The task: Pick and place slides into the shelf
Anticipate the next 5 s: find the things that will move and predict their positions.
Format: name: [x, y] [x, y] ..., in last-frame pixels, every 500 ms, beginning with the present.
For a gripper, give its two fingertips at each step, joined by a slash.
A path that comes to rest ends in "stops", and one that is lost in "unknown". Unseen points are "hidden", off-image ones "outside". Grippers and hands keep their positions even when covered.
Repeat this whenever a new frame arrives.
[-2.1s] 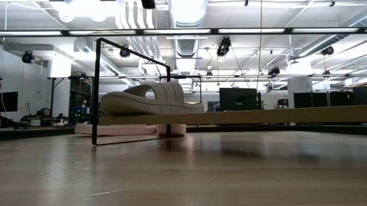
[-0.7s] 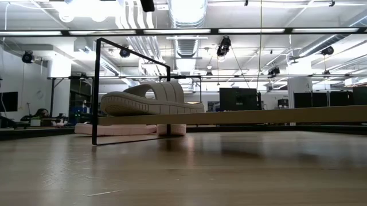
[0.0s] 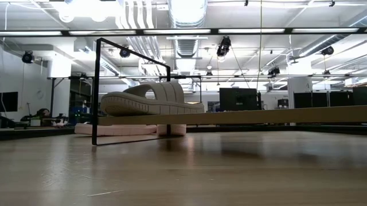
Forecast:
beige slide sandal: hidden hidden hidden hidden [216, 11] [224, 28] [213, 39] [202, 50] [210, 41] [223, 38] [230, 46]
robot's right gripper: outside outside outside outside outside [252, 14]/[252, 14] [240, 46]/[240, 46] [226, 42]/[226, 42] [223, 14]/[223, 14] [235, 22]/[235, 22] [256, 38]/[256, 38]

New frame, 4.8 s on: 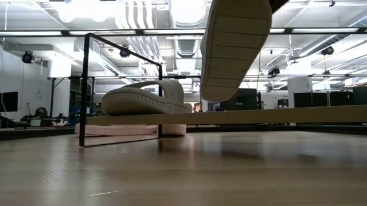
beige slide sandal: [146, 100] [144, 100] [142, 100] [139, 99] [133, 99] [133, 99] [133, 99] [133, 99] [132, 99] [122, 99] [108, 100]
beige slide sandal: [235, 42] [222, 53] [210, 65] [199, 75] [192, 78] [200, 93] [200, 93] [200, 93] [199, 94] [181, 91] [152, 91]
wooden shelf with black metal frame: [235, 114] [234, 114] [232, 113] [230, 113] [226, 113] [226, 113] [226, 113] [226, 113] [225, 113] [221, 113] [215, 113]
robot's right gripper: [249, 31]/[249, 31] [257, 50]/[257, 50] [248, 58]/[248, 58] [223, 73]/[223, 73] [223, 73]/[231, 73] [193, 25]/[224, 34] [228, 4]/[231, 5] [254, 36]/[254, 36] [256, 78]/[256, 78] [234, 98]/[234, 98] [194, 78]/[194, 78]

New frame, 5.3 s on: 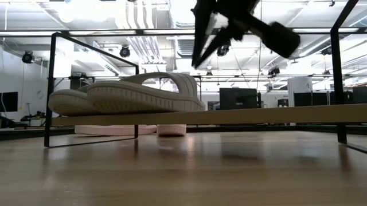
robot's left gripper: outside outside outside outside outside outside [178, 7]/outside [171, 45]/[175, 32] [143, 51]/[146, 50] [123, 65]/[119, 69] [124, 76]/[118, 80]
robot's right gripper: [195, 68]/[195, 68] outside outside outside outside outside outside outside outside outside outside

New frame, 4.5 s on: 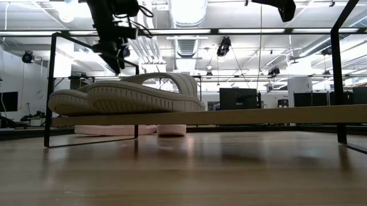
pink slide sandal: [116, 125] [116, 125] [116, 125] [116, 125] [116, 125] [116, 125] [118, 124] [119, 121] [123, 112] [130, 92] [143, 60]
robot's left gripper: [123, 65]/[119, 69] [124, 76]/[118, 80] [126, 89]/[120, 96] [121, 104]/[114, 113] [125, 106]/[121, 115] [129, 108]/[126, 116] [130, 114]/[130, 114] [128, 109]/[128, 109] [124, 96]/[124, 96] [128, 73]/[128, 73] [145, 47]/[145, 47]

